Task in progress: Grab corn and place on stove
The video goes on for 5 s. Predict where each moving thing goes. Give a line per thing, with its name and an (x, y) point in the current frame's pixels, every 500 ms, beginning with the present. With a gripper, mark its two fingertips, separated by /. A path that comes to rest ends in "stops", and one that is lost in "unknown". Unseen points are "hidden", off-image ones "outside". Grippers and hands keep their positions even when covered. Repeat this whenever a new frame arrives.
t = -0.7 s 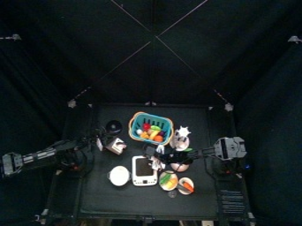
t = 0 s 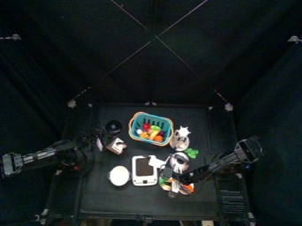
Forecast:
yellow toy corn: (171, 183) (171, 183) (171, 183) (169, 182) (158, 176) (144, 169) (141, 165) (142, 163) (143, 165) stops
robot's left gripper: (113, 132)/(117, 139) (113, 132)/(117, 139) (113, 132)/(117, 139) (113, 132)/(117, 139) (113, 132)/(117, 139) (113, 132)/(117, 139) (113, 132)/(117, 139) (113, 134)/(117, 141) (114, 139)/(117, 147) stops
robot's right gripper: (164, 186)/(165, 176) (170, 190)/(173, 180) (171, 188)/(173, 178) (168, 188)/(170, 178) (165, 184)/(167, 175) (144, 172)/(146, 163) (142, 171)/(148, 166) (138, 166)/(146, 164) (139, 169)/(148, 169) (138, 169)/(148, 169) (137, 167)/(147, 166)

